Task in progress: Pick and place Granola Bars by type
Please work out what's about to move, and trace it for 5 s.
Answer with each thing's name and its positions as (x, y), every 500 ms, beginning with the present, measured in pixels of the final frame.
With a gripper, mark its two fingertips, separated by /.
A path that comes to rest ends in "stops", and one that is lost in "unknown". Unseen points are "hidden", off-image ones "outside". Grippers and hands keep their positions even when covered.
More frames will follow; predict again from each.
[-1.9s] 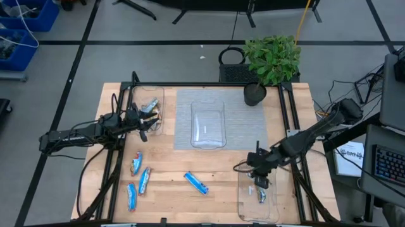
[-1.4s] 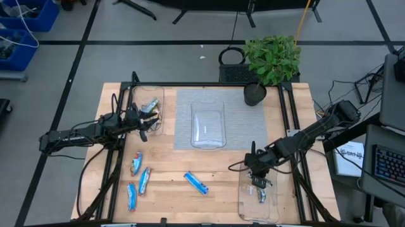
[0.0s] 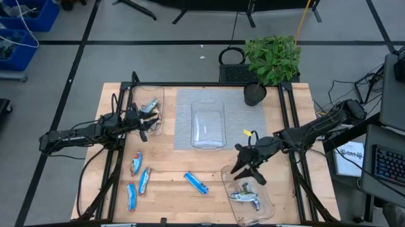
clear plastic container: (247, 195) (247, 195) (247, 195) (248, 191) (249, 187) stops
robot's right gripper: (234, 179)/(231, 174) (217, 168)/(215, 163) (210, 176)/(208, 172) (213, 185)/(213, 185) (221, 177)/(221, 177) (208, 181)/(208, 181) (197, 179)/(197, 179) (195, 183)/(194, 181) (196, 190)/(193, 181) (199, 187)/(197, 181) (234, 155)/(234, 154)

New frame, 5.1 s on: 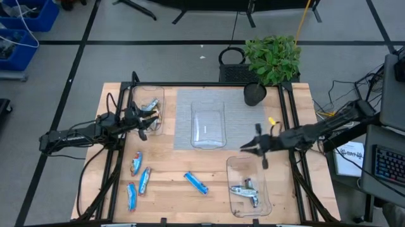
robot's left gripper: (157, 112)/(158, 116) (157, 112)/(158, 117) (159, 119)/(159, 124) (164, 129)/(164, 133) (177, 149)/(176, 154) (189, 171)/(186, 175) (192, 175)/(189, 180) (191, 177)/(187, 181) (191, 176)/(188, 180) stops
robot's right gripper: (240, 149)/(240, 147) (248, 127)/(248, 126) (249, 126)/(249, 126) (255, 125)/(255, 124) stops

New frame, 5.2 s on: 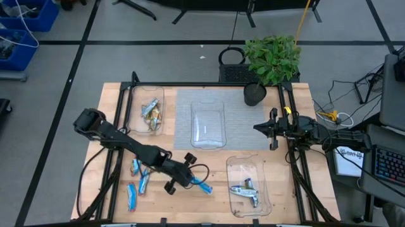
blue granola bar: (200, 184) (202, 161) (208, 149) (211, 145) (212, 146) (212, 147) (211, 148) (211, 150) (213, 151) (216, 151) (220, 152)
robot's left gripper: (193, 178)/(193, 179) (203, 161)/(203, 161) (208, 151)/(208, 151) (212, 145)/(212, 145) (212, 146)/(211, 147) (212, 146)/(212, 146) (212, 145)/(212, 145) (212, 145)/(212, 146) (213, 147)/(213, 148) (217, 148)/(217, 148) (217, 144)/(215, 146)
robot's right gripper: (255, 125)/(256, 125) (256, 125)/(256, 125) (258, 127)/(258, 126) (236, 134)/(236, 133) (222, 145)/(220, 139) (221, 146)/(218, 135) (216, 152)/(212, 142) (217, 156)/(213, 146) (216, 154)/(213, 145) (215, 151)/(214, 148) (219, 151)/(219, 151)

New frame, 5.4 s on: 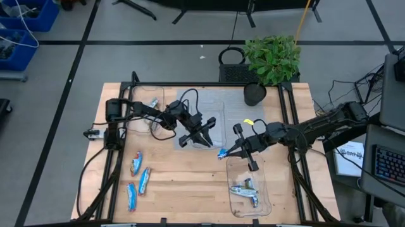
blue granola bar: (223, 153) (235, 159) (241, 178) (244, 177) stops
robot's left gripper: (212, 145)/(210, 146) (190, 125)/(189, 126) (172, 117)/(172, 118) (169, 118)/(169, 119) (169, 118)/(169, 118) (169, 119)/(168, 119) (168, 120)/(167, 121) (165, 126)/(165, 128) (160, 131)/(160, 132) (158, 130)/(158, 131) (159, 137)/(159, 138)
robot's right gripper: (224, 153)/(224, 153) (235, 159)/(235, 159) (240, 179)/(240, 179) (242, 178)/(242, 178) (243, 174)/(243, 174) (241, 179)/(240, 175) (247, 177)/(244, 168) (259, 149)/(258, 140) (265, 136)/(266, 129) (260, 137)/(260, 130) (255, 131)/(256, 124)

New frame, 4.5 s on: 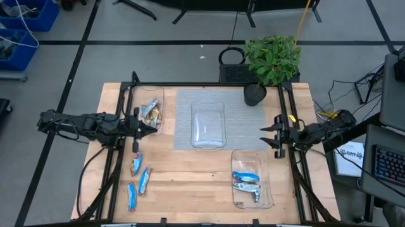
blue and orange granola bar: (136, 163) (136, 163) hidden hidden (136, 163) (136, 163) (136, 163) (145, 163) (163, 151) (172, 127) (190, 110)
robot's left gripper: (158, 130)/(158, 131) (159, 137)/(159, 138) (145, 159)/(145, 160) (138, 156)/(139, 156) (132, 152)/(139, 154) (134, 156)/(140, 157) (135, 158)/(140, 159) (142, 158)/(142, 158) (166, 145)/(166, 145) (174, 121)/(174, 121) (192, 109)/(192, 109)
robot's right gripper: (260, 137)/(260, 130) (255, 131)/(256, 124) stops

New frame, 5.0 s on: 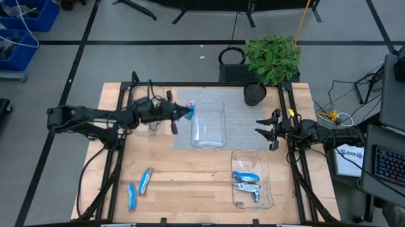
blue and orange granola bar: (190, 110) (205, 115) (209, 118) stops
blue and orange granola bar: (145, 181) (145, 181) (145, 181) (145, 181) (145, 181) (145, 181) (145, 181) (147, 180) (163, 172) (192, 136) (199, 116)
robot's left gripper: (192, 109)/(192, 109) (210, 115)/(210, 115) (210, 113)/(210, 115) (199, 117)/(199, 126) (158, 167)/(161, 176) (139, 174)/(148, 177) (142, 175)/(151, 178) (148, 175)/(148, 175) (167, 164)/(167, 164) (195, 132)/(195, 132) (200, 113)/(200, 113)

